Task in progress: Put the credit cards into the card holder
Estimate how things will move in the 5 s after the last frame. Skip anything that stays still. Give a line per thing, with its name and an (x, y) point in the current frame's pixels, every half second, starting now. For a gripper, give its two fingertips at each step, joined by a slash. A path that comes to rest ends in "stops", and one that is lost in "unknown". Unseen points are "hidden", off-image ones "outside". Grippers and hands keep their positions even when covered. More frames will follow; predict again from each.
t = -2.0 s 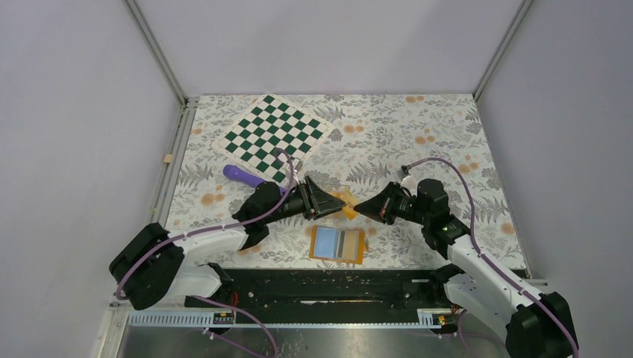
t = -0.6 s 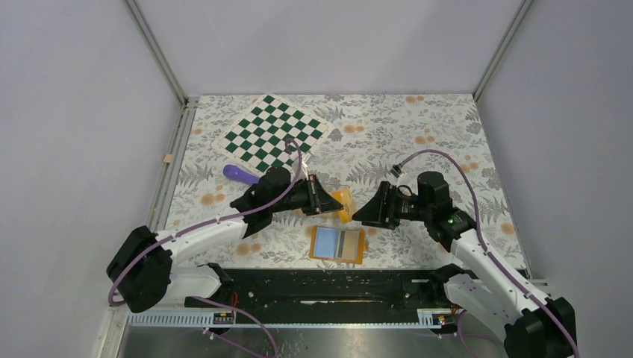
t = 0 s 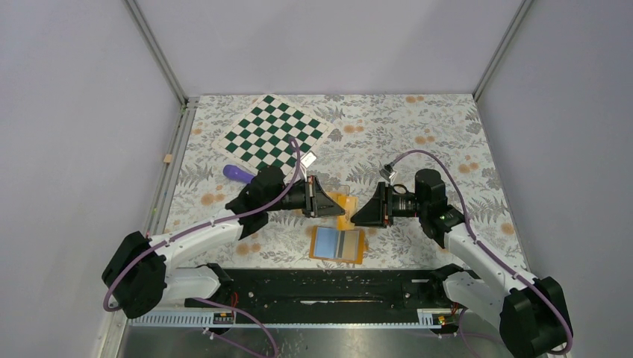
orange card holder wallet: (337, 244) (337, 244) (337, 244) (340, 244) (349, 244) (355, 243) (356, 242) (357, 244) (358, 246) stops
gold credit card: (346, 214) (349, 218) (350, 225) (356, 237) (362, 239) (364, 239) (361, 236) (361, 240) (362, 244) (363, 245) (357, 246)
robot's left gripper: (345, 211)/(345, 211) (346, 216)/(346, 216) (330, 223)/(338, 223) (304, 246)/(316, 243) (324, 248)/(333, 245) (329, 250)/(334, 248) (330, 250)/(332, 249) (330, 250)/(332, 249) (331, 249)/(333, 249) (332, 250)/(334, 249) (336, 250)/(338, 249)
robot's right gripper: (351, 219)/(352, 222) (350, 217)/(351, 218) (352, 220)/(352, 220) (358, 236)/(358, 236) (360, 237)/(360, 237) (365, 236)/(365, 236) (358, 232)/(358, 232) (360, 240)/(360, 240) (360, 244)/(360, 244) (359, 244)/(363, 246) (352, 245)/(360, 248)

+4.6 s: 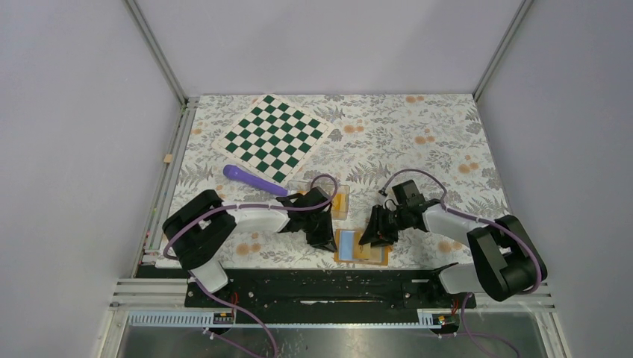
orange card holder wallet: (361, 247) (362, 247) (370, 248) (374, 254) (372, 254) (370, 254) (366, 258) (362, 256) (358, 255) stops
gold credit card: (363, 245) (354, 246) (359, 247) (364, 252) (361, 253) (359, 253) (355, 256) hidden hidden hidden hidden
robot's left gripper: (334, 249)/(336, 249) (336, 250)/(338, 250) (327, 247)/(338, 247) (354, 243)/(362, 241) (352, 247)/(358, 246) (348, 248)/(355, 247) (348, 248)/(354, 247) (348, 245)/(353, 244) (348, 245)/(353, 244) (352, 252)/(361, 251) (365, 245)/(375, 244)
robot's right gripper: (360, 243)/(365, 245) (347, 245)/(355, 248) (347, 244)/(364, 249) (363, 252)/(372, 253) (367, 254)/(368, 254) (365, 255)/(366, 256) (362, 258)/(362, 258) (358, 258)/(359, 259) (346, 248)/(356, 252) (350, 233)/(368, 236) (365, 223)/(383, 227)

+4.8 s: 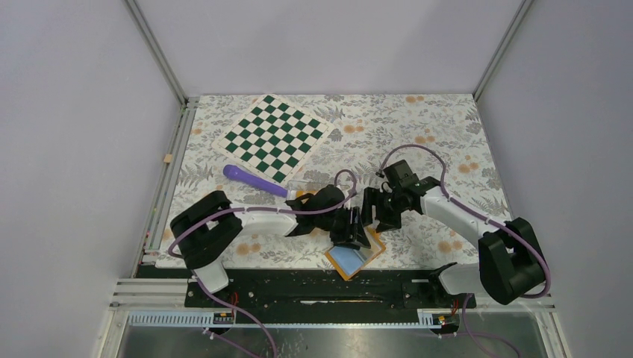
robot's left gripper: (360, 247)/(370, 246) (362, 244)/(374, 243) (335, 197)/(347, 195) (314, 205)/(324, 202) (316, 202)/(325, 200) (319, 199)/(326, 197) (323, 200)/(329, 198) (326, 201)/(336, 198) stops
robot's right gripper: (357, 227)/(375, 230) (366, 229)/(382, 232) (367, 253)/(375, 255) (351, 211)/(364, 215) (344, 195)/(347, 196) (341, 207)/(341, 207) stops

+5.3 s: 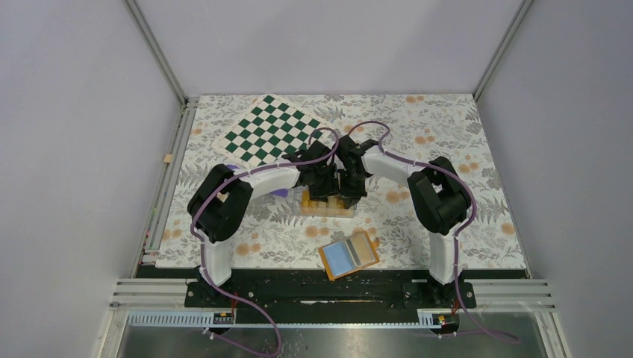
clear plastic box of cards: (328, 201) (337, 204) (341, 206) (347, 209) (349, 213) (349, 219) (340, 216) (331, 212) stops
gold credit card: (336, 202) (344, 206) (348, 209) (354, 213) (356, 218) (355, 224) (346, 221) stops
robot's left gripper: (328, 202)/(340, 200) (340, 202)/(350, 200) (344, 204)/(351, 202) (348, 208)/(354, 207) (351, 215)/(355, 214) (352, 219)/(359, 218) (336, 212)/(341, 210) (331, 209)/(337, 206) (331, 210)/(337, 208) (336, 211)/(341, 210) (340, 213)/(344, 211)
robot's right gripper: (346, 208)/(346, 208) (351, 216)/(351, 216) (352, 220)/(352, 220) (352, 219)/(352, 219) (352, 209)/(352, 209) (360, 217)/(360, 217) (358, 216)/(358, 216) (346, 215)/(346, 215) (345, 219)/(345, 219) stops

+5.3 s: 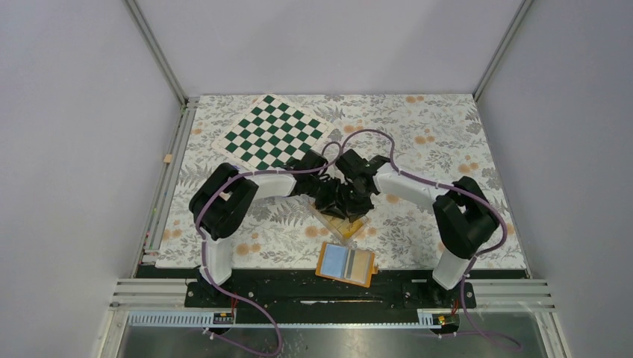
clear plastic box of cards: (340, 218) (338, 223) (338, 223) (337, 223) (326, 217) (316, 212) (320, 217) stops
gold credit card: (346, 223) (343, 229) (343, 229) (342, 229) (331, 223) (322, 218) (325, 223) stops
robot's left gripper: (346, 218)/(349, 216) (339, 222)/(346, 221) (339, 223)/(345, 223) (341, 222)/(347, 221) (331, 213)/(336, 211) (323, 213)/(328, 212) (323, 221)/(326, 221) stops
robot's right gripper: (351, 220)/(351, 220) (362, 204)/(362, 204) (364, 225)/(364, 225) (363, 232)/(363, 232) (355, 229)/(355, 229) (345, 214)/(345, 214) (340, 211)/(340, 211) (340, 211)/(340, 211) (340, 211)/(340, 211) (345, 216)/(345, 216) (351, 234)/(351, 234)

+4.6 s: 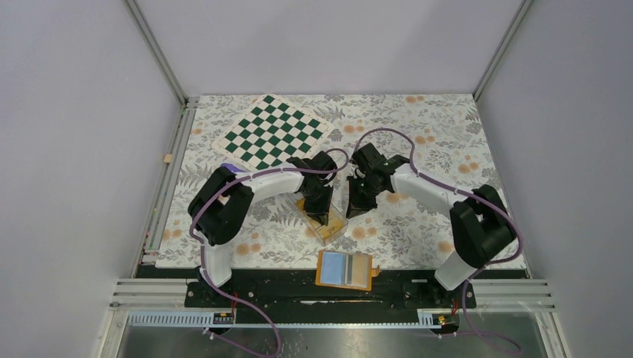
clear plastic box of cards: (321, 218) (321, 218) (319, 217) (317, 216) (314, 217) (310, 218) stops
gold credit card: (326, 223) (326, 223) (324, 222) (323, 221) (321, 221) (318, 222) (316, 222) (316, 222) (319, 201) (330, 195) (335, 198)
robot's left gripper: (324, 223)/(327, 224) (327, 223)/(327, 223) (325, 222)/(327, 222) (325, 219)/(326, 219) (327, 217)/(327, 217) (336, 221)/(337, 222) (334, 222)/(335, 222) (328, 222)/(328, 222) (320, 195)/(321, 195) (328, 195)/(328, 195) (329, 194)/(330, 193)
robot's right gripper: (347, 216)/(347, 216) (346, 235)/(346, 235) (341, 234)/(341, 234) (341, 231)/(341, 231) (342, 226)/(342, 226) (341, 222)/(341, 222) (341, 219)/(341, 219) (341, 215)/(341, 215) (343, 183)/(356, 187) (334, 192)/(340, 198) (332, 193)/(332, 193)

